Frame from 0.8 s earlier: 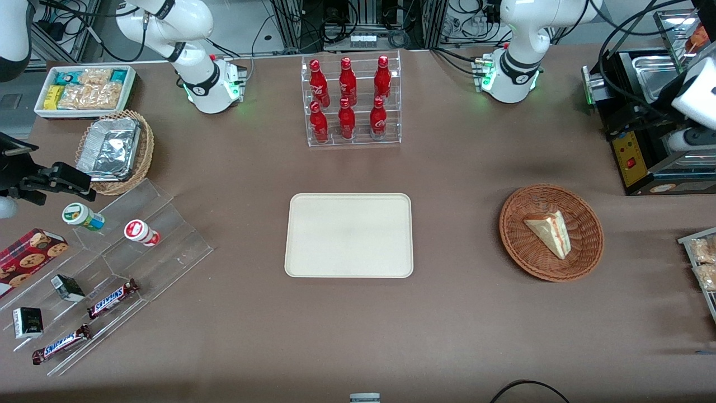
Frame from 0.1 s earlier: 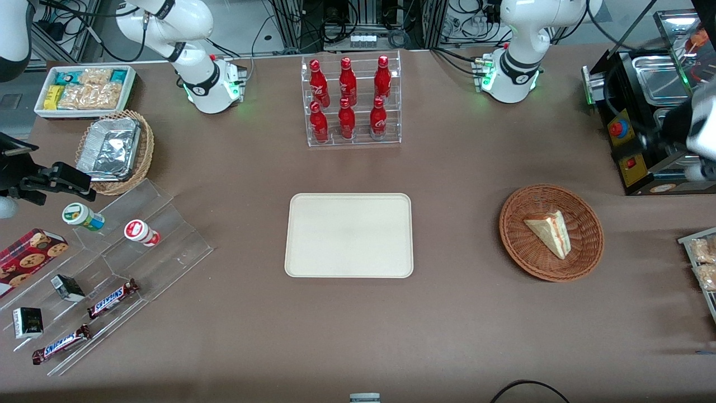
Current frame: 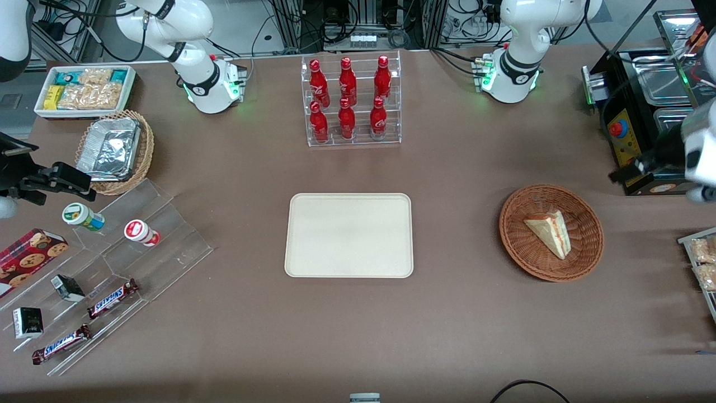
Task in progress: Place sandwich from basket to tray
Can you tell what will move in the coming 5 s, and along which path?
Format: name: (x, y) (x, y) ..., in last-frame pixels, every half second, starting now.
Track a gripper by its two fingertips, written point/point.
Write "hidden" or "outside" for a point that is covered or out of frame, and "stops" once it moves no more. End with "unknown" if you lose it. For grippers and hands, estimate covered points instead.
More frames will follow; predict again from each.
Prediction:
triangular sandwich: (550, 233) (550, 233) (550, 233) (550, 233) (550, 233) (538, 230) (526, 227) (474, 223) (431, 230) (401, 244) (390, 245)
gripper: (612, 180)/(646, 160) (584, 218)/(600, 191) (564, 228)/(575, 201) (548, 229)/(564, 206) (546, 228)/(563, 206) (550, 225)/(557, 217) (537, 218)/(541, 215) (471, 202)/(476, 200) (419, 209)/(424, 208) (395, 233)/(400, 231) (387, 235)/(391, 233)

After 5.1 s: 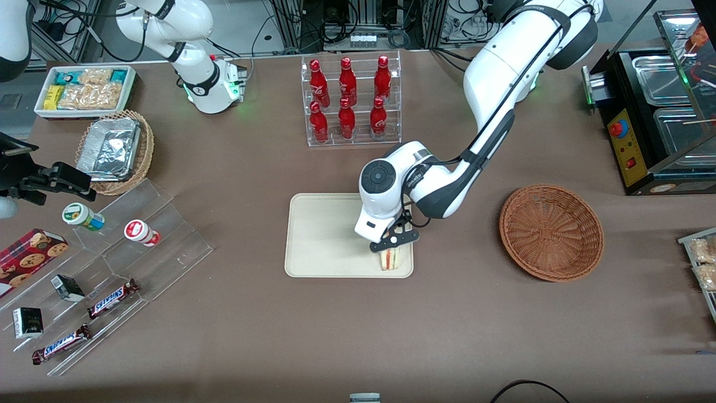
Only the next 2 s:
gripper: (385, 234)/(391, 233) (381, 241)/(408, 232) (434, 227)/(467, 207) (501, 198)/(540, 178) (555, 170)/(596, 156)

